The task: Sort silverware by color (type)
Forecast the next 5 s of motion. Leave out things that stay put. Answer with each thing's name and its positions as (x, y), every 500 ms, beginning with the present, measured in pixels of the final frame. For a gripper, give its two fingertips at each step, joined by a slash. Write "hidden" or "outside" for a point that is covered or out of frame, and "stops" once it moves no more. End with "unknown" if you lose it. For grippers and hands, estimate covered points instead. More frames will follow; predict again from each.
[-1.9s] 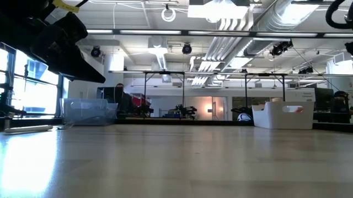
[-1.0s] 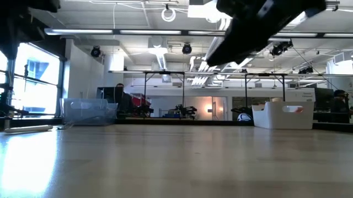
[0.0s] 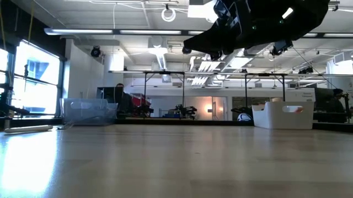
pink-handled fork: hidden hidden hidden (50, 70) (106, 92) (162, 114) (185, 127) (186, 128) (186, 128) (188, 127) (205, 129)
robot's left gripper: outside outside outside (46, 68)/(47, 66) (139, 96)/(141, 95) (173, 113)/(174, 112) (179, 122)/(184, 119) (167, 110)/(172, 106) (153, 59)/(153, 58) (127, 53)/(127, 52) (124, 57)/(124, 56)
robot's right gripper: (184, 43)/(184, 43) (184, 43)/(184, 43) (184, 42)/(184, 42) (183, 41)/(183, 41) (182, 35)/(182, 35) (182, 33)/(182, 33) (183, 33)/(183, 33) (191, 66)/(191, 66) (181, 99)/(184, 101) (173, 127)/(173, 127) (225, 117)/(225, 117)

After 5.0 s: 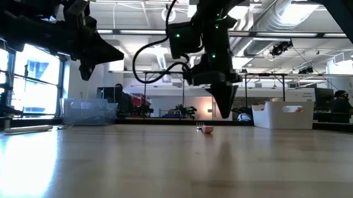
pink-handled fork: (205, 129) (205, 129) (207, 128) (226, 109) (255, 85) (278, 97) (279, 111) hidden hidden hidden hidden
robot's left gripper: (124, 57)/(124, 56) (124, 54)/(124, 54) (124, 55)/(124, 54) (124, 55)/(124, 54) (124, 55)/(124, 54) (123, 53)/(123, 52) (124, 52)/(124, 51) (124, 52)/(124, 51) (120, 64)/(120, 63) (66, 85)/(67, 85) (42, 112)/(47, 113)
robot's right gripper: (225, 117)/(225, 117) (205, 120)/(210, 119) (199, 133)/(205, 133) (207, 124)/(208, 124) (250, 81)/(250, 81) (272, 102)/(273, 102) (271, 112)/(272, 112) (271, 103)/(277, 102) (246, 81)/(247, 81) (229, 50)/(229, 50) (229, 45)/(229, 45)

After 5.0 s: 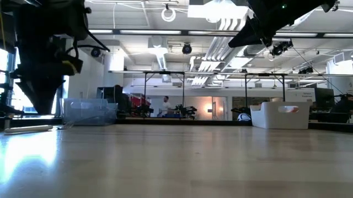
white-handled fork: (38, 129) (39, 129) (71, 114) (151, 90) (203, 97) (211, 119) (218, 136) (220, 136) (223, 135) (223, 135) (216, 135)
robot's left gripper: (42, 112)/(47, 113) (40, 128)/(45, 128) (70, 116)/(71, 115) (166, 81)/(167, 80) (214, 105)/(216, 103) (214, 128)/(216, 126) (210, 113)/(215, 108) (166, 87)/(166, 86) (143, 69)/(143, 69) (135, 54)/(135, 54) (131, 50)/(131, 50)
robot's right gripper: (229, 45)/(229, 45) (229, 44)/(229, 44) (229, 44)/(229, 44) (232, 33)/(232, 33) (236, 21)/(236, 21) (237, 25)/(237, 25) (238, 41)/(238, 41) (255, 114)/(255, 114) (238, 130)/(238, 130) (219, 109)/(220, 109) (220, 119)/(215, 118)

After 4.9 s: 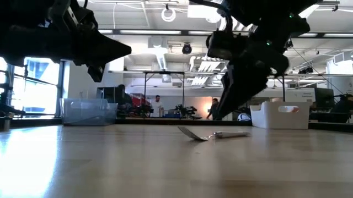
white-handled fork: (215, 135) (217, 135) (217, 135) (227, 134) (236, 133) (238, 133) (254, 105) (295, 34) hidden hidden hidden
robot's right gripper: (219, 113)/(217, 114) (220, 139)/(213, 136) (225, 145)/(220, 144) (225, 132)/(224, 132) (230, 108)/(230, 108) (234, 133)/(231, 131) (234, 133)/(234, 132) (280, 41)/(280, 42) outside outside outside

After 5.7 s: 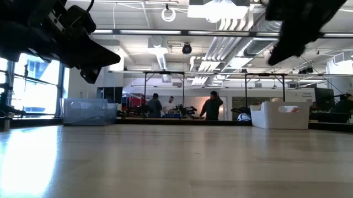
robot's left gripper: (120, 59)/(120, 59) (101, 76)/(101, 76) (17, 62)/(17, 62) outside outside outside outside outside outside outside outside
robot's right gripper: (275, 61)/(275, 62) (215, 57)/(215, 57) (207, 64)/(207, 64) (206, 62)/(206, 62) (204, 55)/(204, 55) stops

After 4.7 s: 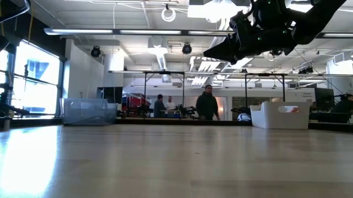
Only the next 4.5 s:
plain metal fork: hidden hidden hidden hidden (25, 91) (83, 74) (101, 90) (99, 110) (95, 117) (93, 119)
robot's left gripper: outside outside outside outside (9, 95)/(9, 95) (76, 76)/(76, 76) (101, 88)/(101, 88) (96, 105)/(96, 105) (91, 112)/(92, 112) (93, 108)/(95, 109)
robot's right gripper: (204, 54)/(204, 54) (204, 54)/(204, 54) (204, 54)/(204, 54) (204, 56)/(204, 56) (204, 56)/(204, 56) (204, 56)/(204, 56) (206, 61)/(206, 61) (208, 67)/(208, 67) stops

